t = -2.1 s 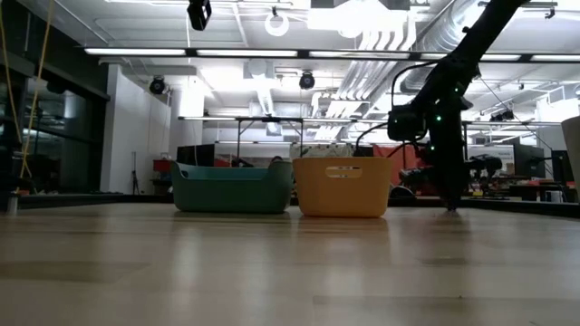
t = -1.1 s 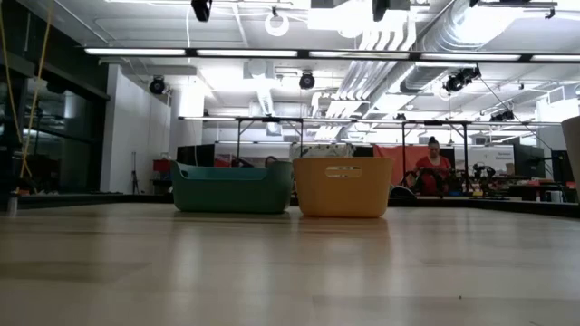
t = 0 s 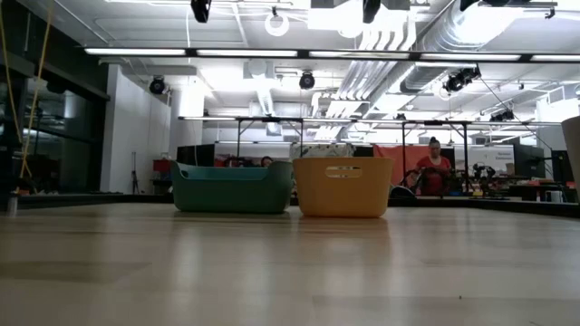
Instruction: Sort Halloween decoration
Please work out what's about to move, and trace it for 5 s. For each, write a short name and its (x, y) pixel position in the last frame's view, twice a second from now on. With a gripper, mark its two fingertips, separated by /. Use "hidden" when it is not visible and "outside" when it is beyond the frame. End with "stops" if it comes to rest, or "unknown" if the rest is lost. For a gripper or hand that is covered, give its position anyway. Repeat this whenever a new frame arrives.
robot's right gripper: outside outside outside outside outside outside outside outside/(361, 10) outside outside outside

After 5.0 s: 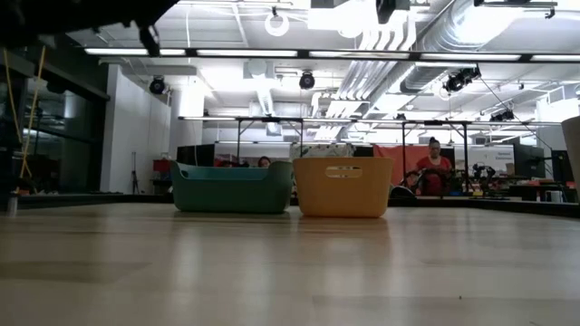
robot's left gripper: outside (165, 19)/(165, 19) (166, 23)/(166, 23) (167, 27)/(167, 27) (167, 28)/(167, 27) (168, 30)/(168, 30) (161, 67)/(161, 67) (153, 79)/(153, 79) stops
robot's right gripper: outside outside outside outside outside (462, 60)/(462, 60) (464, 93)/(464, 93) (469, 60)/(469, 60) (469, 65)/(469, 65) stops

